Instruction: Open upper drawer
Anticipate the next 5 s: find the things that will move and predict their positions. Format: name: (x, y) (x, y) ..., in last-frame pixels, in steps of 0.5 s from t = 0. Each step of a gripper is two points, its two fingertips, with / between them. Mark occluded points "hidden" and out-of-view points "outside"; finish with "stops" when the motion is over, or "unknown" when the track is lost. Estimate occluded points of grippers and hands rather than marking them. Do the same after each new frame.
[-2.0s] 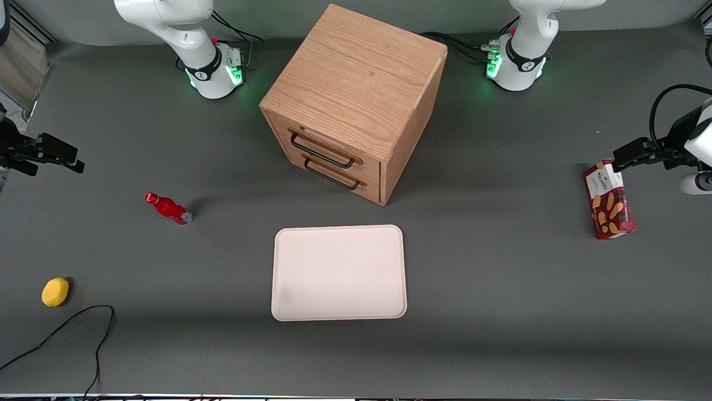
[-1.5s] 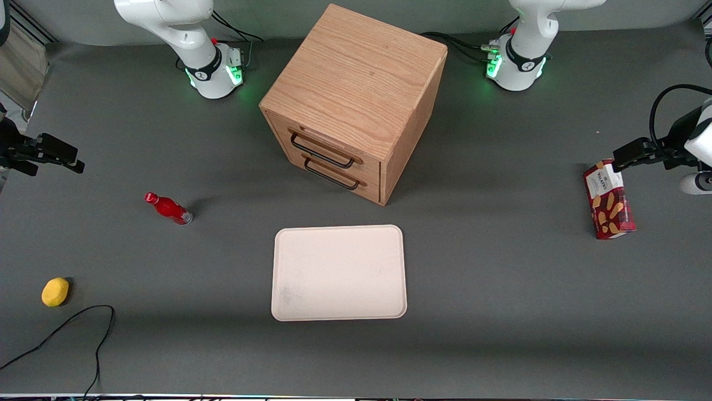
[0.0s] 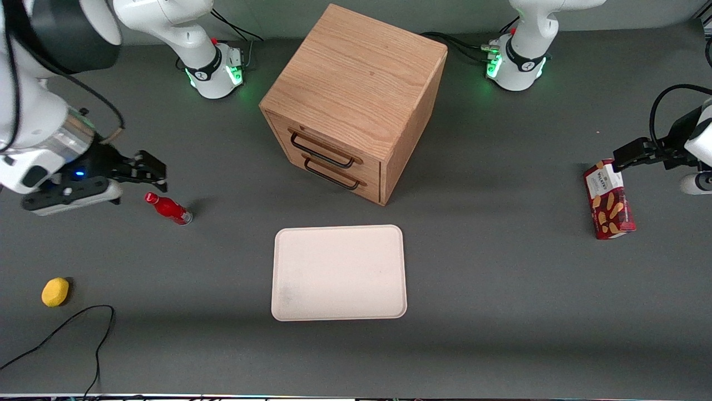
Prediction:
gripper: (120, 200)/(164, 189) (192, 197)/(233, 177) (246, 182)/(280, 156) (257, 181)/(284, 150) (277, 175)/(301, 143) (288, 168)/(310, 135) (291, 167)/(310, 132) (292, 168)/(309, 132) (297, 172)/(313, 138) (298, 174)/(314, 140) (299, 178)/(315, 145)

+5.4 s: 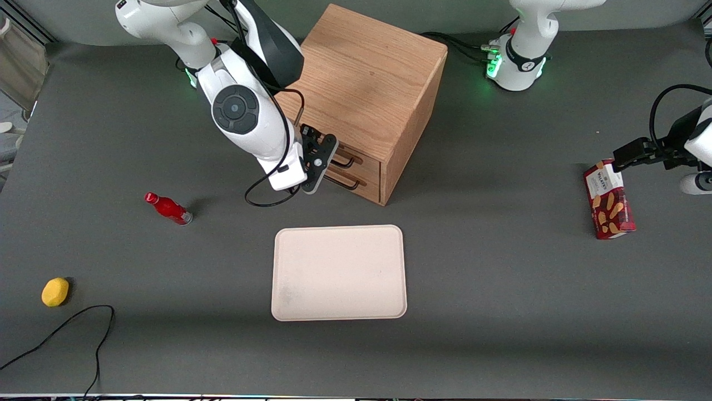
wooden upper drawer with black handle: (348, 108) (348, 108) (348, 108) (346, 111) (343, 116) (340, 121) (336, 128) (333, 134) (330, 139) (326, 145) (322, 153)
gripper: (300, 182)/(316, 150) (301, 185)/(317, 154) (302, 186)/(318, 155) (304, 193)/(320, 163) (305, 195)/(320, 164) (298, 204)/(314, 173) (294, 210)/(310, 179) (286, 218)/(303, 186) (281, 221)/(297, 190) (275, 232)/(293, 200) (275, 239)/(293, 208)

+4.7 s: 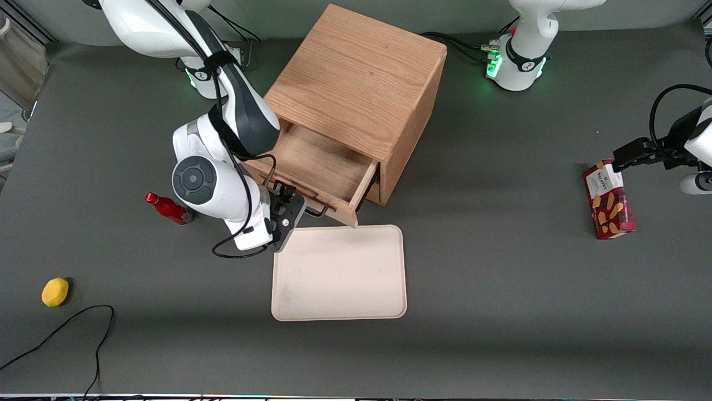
wooden upper drawer with black handle: (324, 149) (321, 156) (318, 161) (314, 168) (311, 173) (307, 179) (304, 184) (303, 188) stops
gripper: (275, 235)/(292, 203) (273, 242)/(291, 210) (267, 247)/(286, 215) (261, 253)/(280, 221) (257, 259)/(276, 228) (249, 266)/(270, 235) (244, 270)/(265, 240) (243, 276)/(264, 245) (242, 277)/(263, 246) (239, 276)/(261, 244) (228, 270)/(251, 236)

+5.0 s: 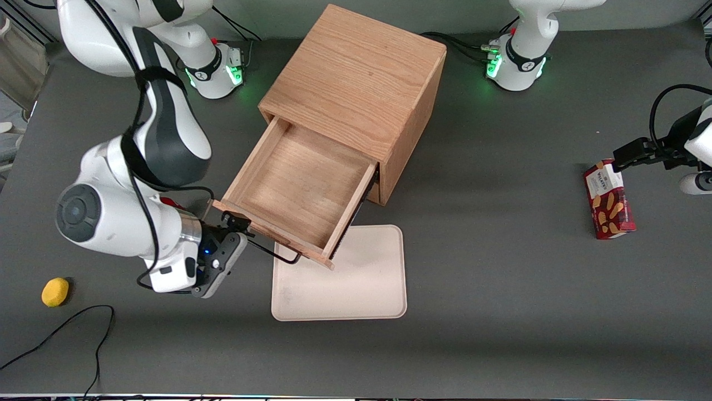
gripper: (228, 270)/(251, 236) (201, 254)/(229, 216) (159, 237)/(193, 198) (114, 213)/(158, 186) (57, 191)/(105, 173) (37, 188)/(85, 175) (35, 186)/(80, 179) (26, 185)/(71, 179) (30, 181)/(74, 175) (32, 179)/(77, 173) (34, 173)/(78, 169)

